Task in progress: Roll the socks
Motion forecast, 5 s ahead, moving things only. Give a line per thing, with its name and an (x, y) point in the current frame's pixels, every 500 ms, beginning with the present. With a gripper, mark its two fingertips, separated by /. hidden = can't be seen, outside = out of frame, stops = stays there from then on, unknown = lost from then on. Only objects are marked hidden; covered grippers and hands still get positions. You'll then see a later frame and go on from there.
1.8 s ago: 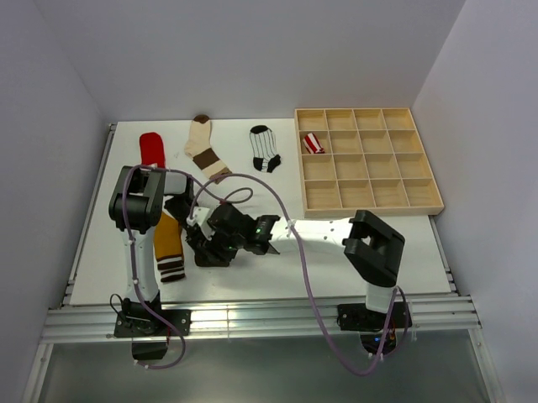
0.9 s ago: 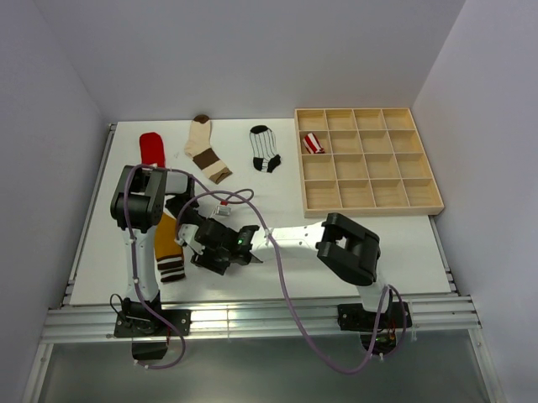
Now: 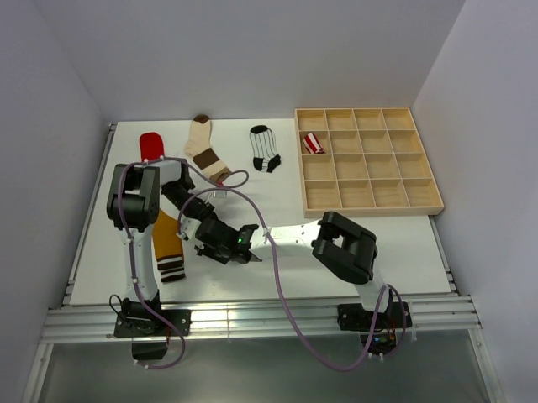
robot's left gripper: (208, 244)/(209, 245) (202, 222)/(204, 223) (202, 226)/(204, 227) (209, 225)/(211, 225) (212, 224)/(213, 224) (214, 215)/(218, 217) (206, 179)/(212, 182) (156, 164)/(165, 169) (175, 202)/(182, 218) (198, 232)/(200, 252) (207, 239)/(207, 259)

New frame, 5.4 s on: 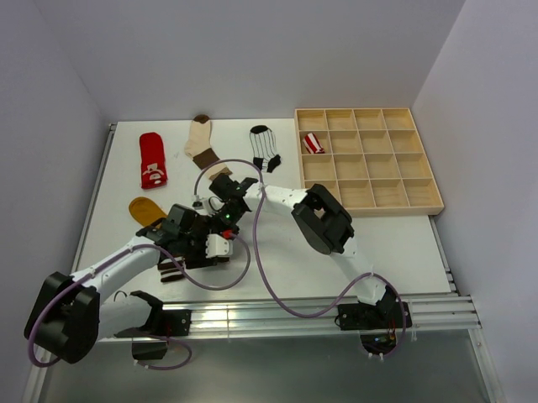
dark brown sock: (215, 240) (220, 239) (225, 238) (232, 238) (235, 239) (236, 240) (237, 240) (242, 236) (245, 236) (245, 237) (237, 252)
robot's left gripper: (209, 244)/(209, 262) (212, 249)/(212, 257) (222, 249)/(222, 252) (235, 249)/(235, 252) (237, 250)/(237, 254) (238, 252)/(237, 255) (238, 253)/(237, 256) (242, 245)/(242, 248) (240, 250)/(240, 252) (240, 250)/(240, 252) (233, 265)/(233, 266)
robot's right gripper: (216, 256)/(217, 256) (219, 256)/(219, 256) (228, 255)/(234, 251) (251, 239)/(260, 237) (237, 226)/(247, 224) (232, 231)/(240, 229) (237, 231)/(237, 231) (255, 223)/(255, 223) (256, 222)/(256, 222) (256, 222)/(256, 222) (262, 217)/(268, 216)

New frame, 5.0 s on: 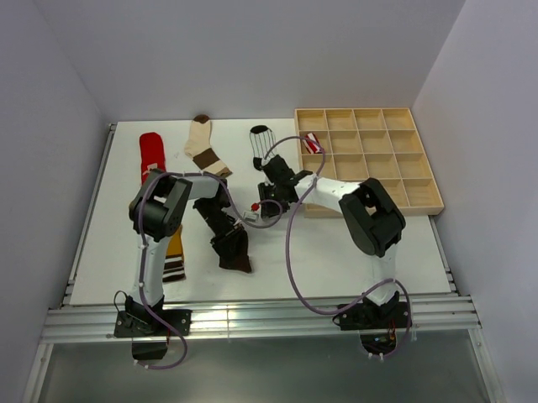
dark brown sock: (236, 253) (234, 254) (234, 253) (233, 253) (232, 251) (232, 248) (232, 245) (230, 245) (226, 247) (223, 249) (221, 248)
robot's left gripper: (233, 265)/(233, 266) (232, 266)/(231, 267) (231, 266)/(231, 266) (230, 265)/(230, 266) (230, 265)/(230, 266) (229, 258)/(229, 260) (226, 244)/(226, 246) (221, 230)/(221, 232) (220, 230)/(221, 231) (220, 217)/(222, 219) (160, 150)/(168, 152)
robot's right gripper: (262, 217)/(268, 216) (275, 214)/(283, 212) (244, 261)/(251, 251) (230, 272)/(236, 257) (234, 272)/(238, 258) (234, 264)/(235, 259) (233, 262)/(235, 257) (233, 261)/(235, 257) (229, 267)/(231, 262) (226, 264)/(227, 260) (224, 262)/(225, 257)

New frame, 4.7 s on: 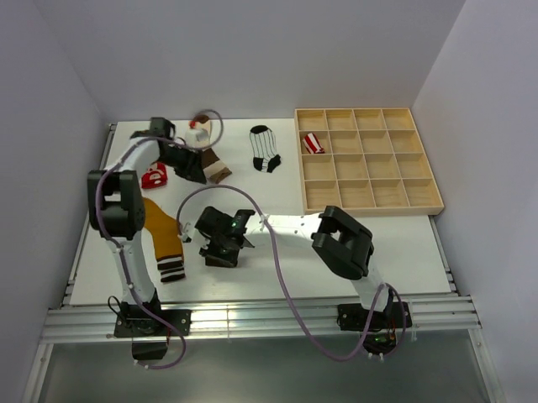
dark brown sock: (222, 249) (219, 246) (218, 243) (217, 245) (216, 246) (215, 246) (215, 245) (215, 244) (218, 243) (225, 243) (235, 238)
robot's left gripper: (203, 180)/(207, 182) (150, 147)/(160, 152) (160, 182)/(170, 196) (181, 233)/(184, 251) (200, 248)/(200, 267) (213, 253)/(212, 271) (213, 249)/(213, 264) (210, 242)/(212, 260) (212, 248)/(212, 256) (220, 249)/(220, 250) (236, 239)/(236, 239)
robot's right gripper: (225, 263)/(226, 259) (221, 258)/(223, 255) (220, 255)/(222, 252) (219, 256)/(221, 253) (216, 257)/(218, 255) (216, 257)/(218, 256) (217, 255)/(219, 253) (217, 255)/(219, 253) (217, 255)/(219, 253) (231, 245)/(236, 242) (262, 223)/(268, 220)

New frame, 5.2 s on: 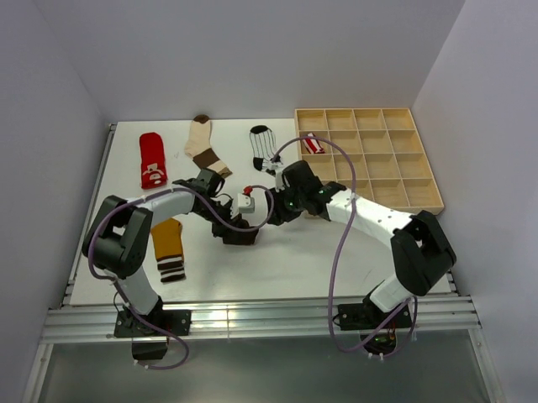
dark brown sock: (240, 233) (235, 239) (232, 242) (231, 243) (231, 242) (230, 241) (229, 240) (228, 239) (228, 236) stops
robot's left gripper: (239, 238)/(239, 238) (233, 245)/(233, 245) (232, 247)/(232, 248) (230, 249)/(230, 249) (230, 249)/(230, 249) (228, 237)/(227, 239) (220, 212)/(220, 214) (169, 158)/(172, 162) (175, 176)/(181, 188) (207, 224)/(208, 240) (223, 235)/(222, 251)
robot's right gripper: (267, 221)/(275, 217) (253, 232)/(262, 224) (241, 244)/(250, 233) (228, 252)/(236, 239) (233, 255)/(238, 244) (232, 246)/(235, 240) (232, 249)/(235, 244) (231, 248)/(234, 243) (231, 244)/(234, 240) stops

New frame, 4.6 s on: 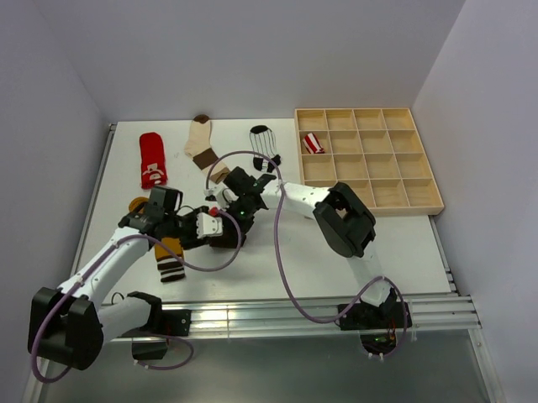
dark brown sock: (228, 235) (230, 235) (231, 235) (235, 235) stops
robot's left gripper: (210, 225)/(210, 241) (223, 234)/(223, 249) (225, 232)/(225, 246) (230, 238)/(230, 242) (234, 237)/(234, 239) (236, 236)/(236, 238) (235, 235)/(235, 237) (235, 235)/(235, 236) (235, 235)/(235, 237) (234, 238)/(234, 239) (233, 243)/(232, 244)
robot's right gripper: (232, 243)/(234, 240) (233, 243)/(235, 240) (233, 243)/(236, 240) (236, 242)/(239, 240) (241, 239)/(246, 235) (253, 220)/(263, 214) (277, 213)/(289, 208) (259, 243)/(270, 233) (242, 247)/(251, 234) (237, 249)/(244, 234) (236, 252)/(242, 236)

